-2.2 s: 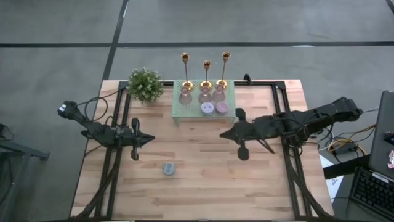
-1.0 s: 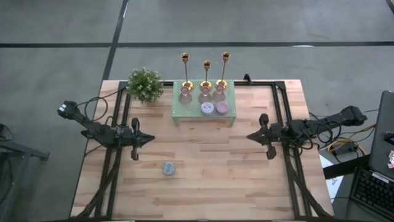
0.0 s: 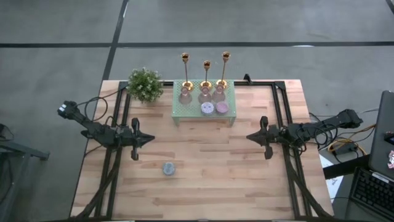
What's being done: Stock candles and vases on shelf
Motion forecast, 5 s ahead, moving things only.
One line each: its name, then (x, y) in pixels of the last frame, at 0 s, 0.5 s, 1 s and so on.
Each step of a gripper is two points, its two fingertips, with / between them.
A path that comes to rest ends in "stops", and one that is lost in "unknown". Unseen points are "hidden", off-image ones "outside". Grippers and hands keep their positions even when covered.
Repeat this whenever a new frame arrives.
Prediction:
blue patterned candle tin: (168, 168) (168, 168) (168, 168) (168, 168) (168, 168) (168, 168) hidden hidden hidden hidden (177, 132)
robot's left gripper: (155, 138)/(155, 138) (155, 138)/(155, 138) (152, 131)/(152, 132) (155, 138)/(153, 147) (164, 145)/(164, 163) (167, 155)/(167, 172) (169, 162)/(168, 178) (171, 164)/(170, 179) (171, 165)/(171, 177) (174, 152)/(174, 165) (176, 127)/(181, 138)

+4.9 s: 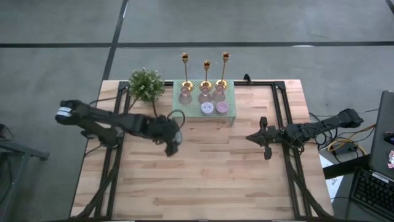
blue patterned candle tin: (176, 137) (179, 115) hidden (184, 107) stops
robot's left gripper: (176, 132)/(180, 143) (177, 113)/(183, 122) (180, 107)/(187, 115) (180, 103)/(188, 110) (181, 102)/(189, 111) (181, 99)/(190, 109) (176, 100)/(183, 110) (174, 115)/(175, 116) (165, 130)/(165, 131) (158, 134)/(158, 135) (153, 133)/(153, 133)

